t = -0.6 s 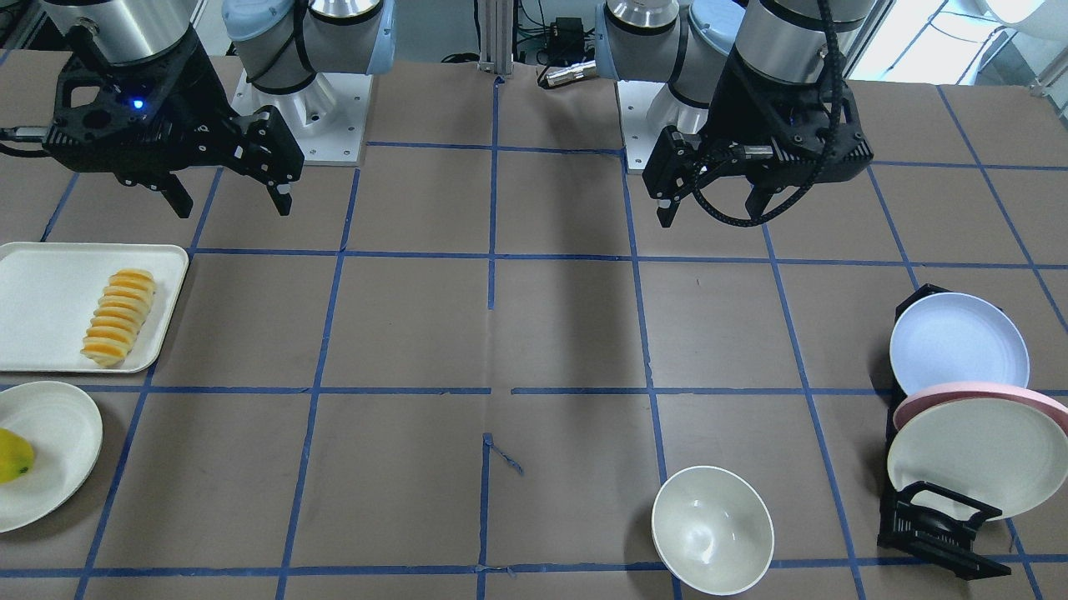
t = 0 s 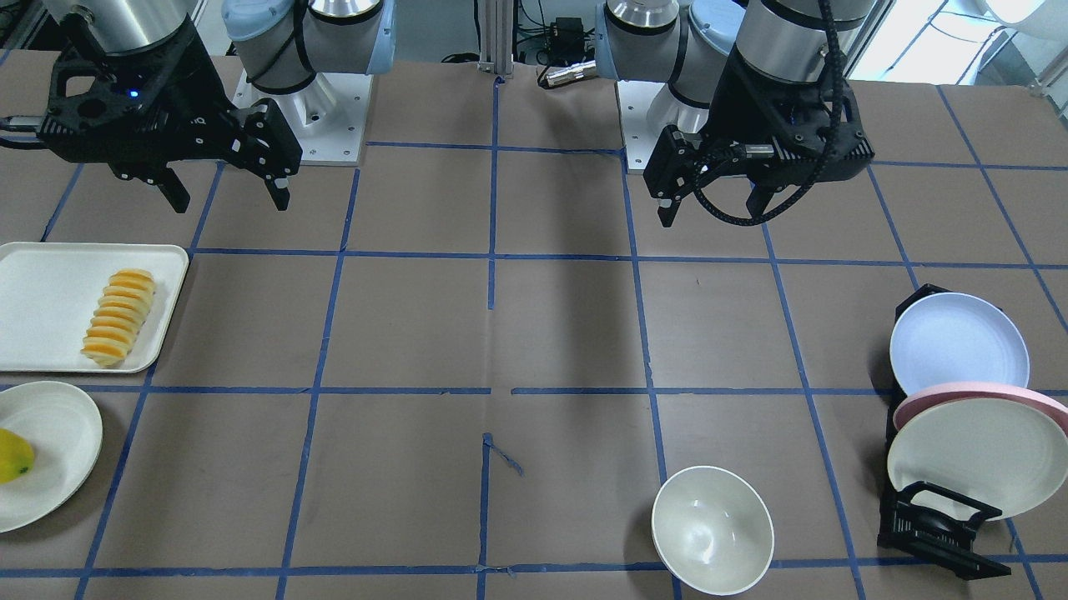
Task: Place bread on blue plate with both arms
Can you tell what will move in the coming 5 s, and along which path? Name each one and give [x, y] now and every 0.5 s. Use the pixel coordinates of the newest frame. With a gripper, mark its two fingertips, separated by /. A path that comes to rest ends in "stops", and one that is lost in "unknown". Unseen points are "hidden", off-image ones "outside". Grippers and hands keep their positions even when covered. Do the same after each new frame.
blue plate: [958, 348] [958, 348] [958, 348] [958, 348] [958, 348] [958, 348] [958, 348] [959, 344] [960, 336] [956, 326] [923, 300]
robot's left gripper: [748, 214]/[667, 221] [753, 211]/[673, 219] [913, 210]/[851, 241] [1011, 214]/[971, 256] [1042, 254]/[1011, 295] [1024, 286]/[997, 324] [1005, 290]/[981, 322] [985, 309]/[984, 310] [989, 302]/[989, 302] [1001, 283]/[1001, 283] [1010, 239]/[1010, 239]
robot's right gripper: [282, 206]/[191, 208] [254, 193]/[160, 192] [259, 193]/[173, 188] [209, 229]/[130, 217] [155, 285]/[86, 278] [142, 308]/[81, 303] [148, 316]/[90, 313] [156, 317]/[105, 315] [141, 313]/[127, 312] [129, 308]/[123, 308] [125, 306]/[118, 306]

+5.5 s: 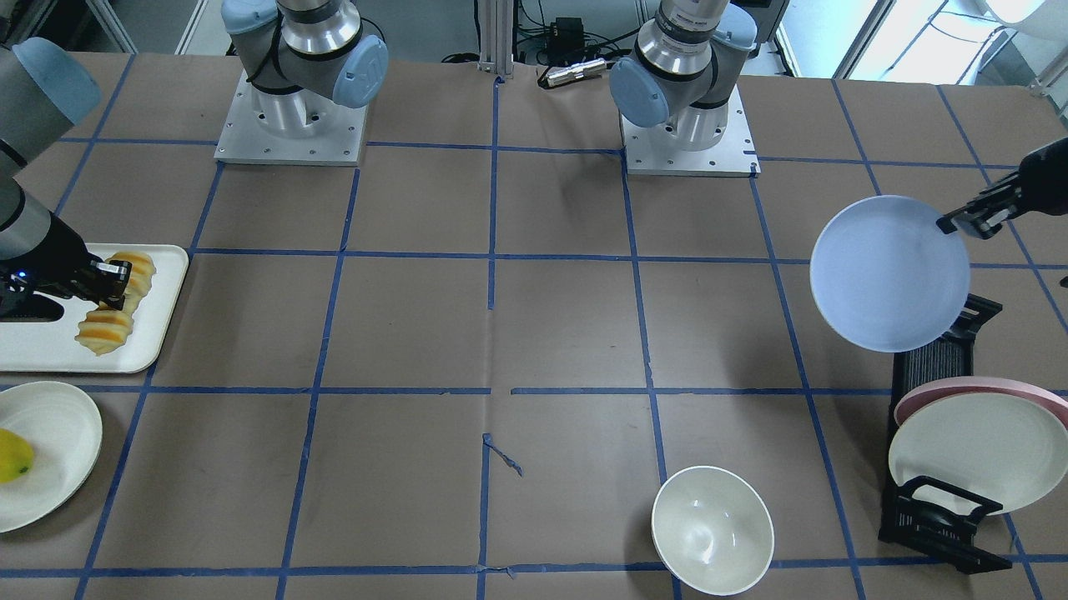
sliced yellow bread loaf: [115, 302] [116, 306] [145, 313] [228, 328] [310, 340] [393, 342] [477, 343] [483, 355] [484, 367] stops
blue plate: [889, 273] [736, 315] [614, 347] [549, 364] [494, 378] stops
robot's left gripper: [942, 226]/[942, 226] [803, 271]/[803, 271] [665, 343]/[665, 343] [573, 371]/[573, 371] [573, 379]/[553, 376] [623, 375]/[556, 368] [670, 258]/[591, 253] [712, 214]/[631, 213] [755, 202]/[675, 200] [765, 223]/[684, 221] [762, 224]/[680, 221]
robot's right gripper: [121, 303]/[114, 303] [115, 305]/[108, 305] [147, 316]/[139, 316] [226, 331]/[219, 332] [314, 339]/[307, 339] [403, 337]/[397, 337] [482, 341]/[476, 341] [494, 364]/[477, 362] [501, 373]/[444, 363] [358, 339]/[285, 338] [311, 279]/[232, 277]

